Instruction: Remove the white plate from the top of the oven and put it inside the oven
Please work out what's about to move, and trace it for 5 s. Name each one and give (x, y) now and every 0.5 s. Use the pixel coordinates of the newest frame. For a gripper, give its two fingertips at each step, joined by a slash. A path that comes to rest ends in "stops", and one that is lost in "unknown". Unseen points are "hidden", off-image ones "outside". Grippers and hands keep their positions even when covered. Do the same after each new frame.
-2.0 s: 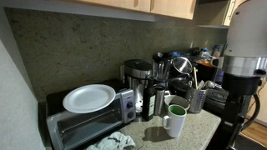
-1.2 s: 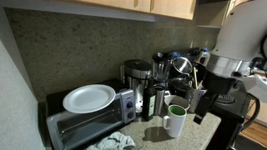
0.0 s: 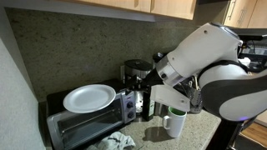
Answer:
gripper: (144, 98)/(127, 93) (136, 102)/(117, 95) (134, 107)/(115, 101) (125, 105)/(115, 101) (120, 104)/(119, 104) (121, 104)/(119, 103) (124, 107)/(112, 104) (130, 105)/(109, 102) stops

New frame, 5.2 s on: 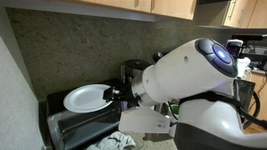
gripper: (129, 102)/(108, 99) (132, 102)/(112, 98) (131, 105)/(112, 101) (124, 104)/(116, 102) (120, 104)/(119, 103) (120, 104)/(119, 103) (120, 100)/(119, 100) (125, 99)/(121, 98) (124, 105)/(113, 102) (126, 105)/(112, 101) (126, 104)/(106, 96)

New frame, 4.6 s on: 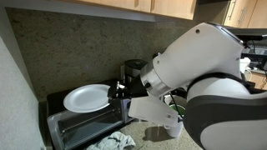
white plate: (89, 98) (89, 98) (89, 98) (89, 98) (89, 98) (88, 98) (84, 104) (92, 112) (96, 116) (97, 119) (97, 123)
gripper: (127, 105)/(111, 100) (124, 106)/(105, 97) (119, 114)/(100, 102) (115, 112)/(98, 102) (110, 107)/(103, 103) (108, 102)/(107, 101) (104, 101)/(102, 100) (116, 104)/(114, 103) (129, 115)/(127, 114) (126, 121)/(124, 120) (116, 123)/(115, 122)

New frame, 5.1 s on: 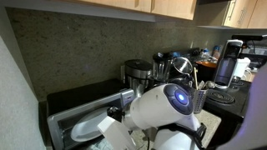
white plate: (95, 124) (88, 122) stops
gripper: (112, 124)/(111, 123) (103, 121)/(102, 120) (101, 122)/(100, 121) (103, 124)/(97, 117) (105, 127)/(93, 114) (108, 123)/(95, 110) (112, 126)/(97, 113) (129, 126)/(112, 115) (143, 119)/(123, 113) (152, 110)/(131, 107) (153, 108)/(131, 106)

